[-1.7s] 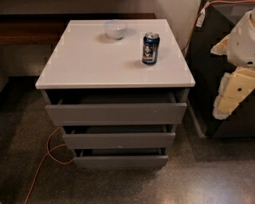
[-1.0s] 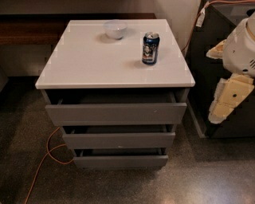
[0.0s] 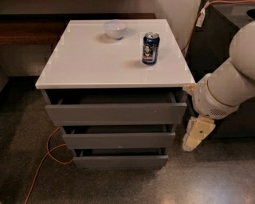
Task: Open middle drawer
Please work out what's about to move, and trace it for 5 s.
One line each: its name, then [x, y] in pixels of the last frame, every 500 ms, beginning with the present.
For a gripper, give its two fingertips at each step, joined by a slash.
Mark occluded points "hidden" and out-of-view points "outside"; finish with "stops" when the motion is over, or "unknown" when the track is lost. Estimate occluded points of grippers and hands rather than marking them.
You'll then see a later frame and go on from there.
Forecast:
robot gripper: [184, 88]/[186, 149] [178, 95]/[182, 154] [173, 102]/[178, 160] [158, 114]/[158, 169] [149, 123]/[146, 175] [142, 131]/[137, 180] [138, 137]/[133, 185] [135, 141]/[130, 186] [138, 138]/[133, 181] [141, 136]/[135, 176] [141, 132]/[135, 170]

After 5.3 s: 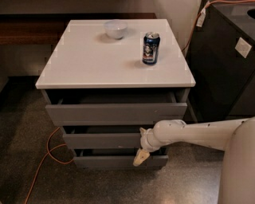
robot gripper: [141, 129]/[135, 165] [141, 126]/[135, 160] [139, 126]/[133, 159] [140, 126]/[133, 155] [139, 127]/[132, 149] [137, 130]/[133, 144] [136, 136]/[133, 147] stops

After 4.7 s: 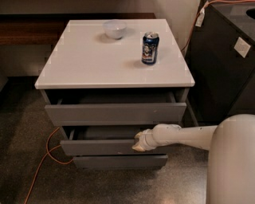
robot gripper: [135, 137]/[133, 147] [135, 137]/[133, 147] [135, 137]/[133, 147] [135, 137]/[133, 147] [135, 137]/[133, 148] [135, 138]/[132, 148] [135, 138]/[132, 148] [134, 138]/[132, 150] [134, 137]/[130, 154] [135, 134]/[130, 156] [137, 131]/[130, 158]

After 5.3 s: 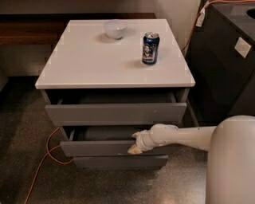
robot gripper: [133, 136]/[129, 151] [130, 139]/[127, 150] [130, 141]/[127, 151] [130, 141]/[127, 151] [129, 141]/[127, 151] [130, 138]/[126, 156] [131, 131]/[122, 169] [129, 132]/[120, 167] [130, 131]/[122, 154] [128, 135]/[124, 146] [129, 134]/[128, 136]

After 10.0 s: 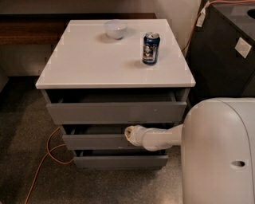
robot gripper: [126, 131]/[125, 133] [126, 131]/[125, 133] [127, 129]/[126, 133] [127, 132]/[126, 134] [126, 132]/[126, 134] [126, 132]/[126, 134] [126, 132]/[126, 134] [127, 132]/[126, 134] [126, 133]/[125, 136] [125, 135]/[124, 138] [123, 137]/[122, 139]

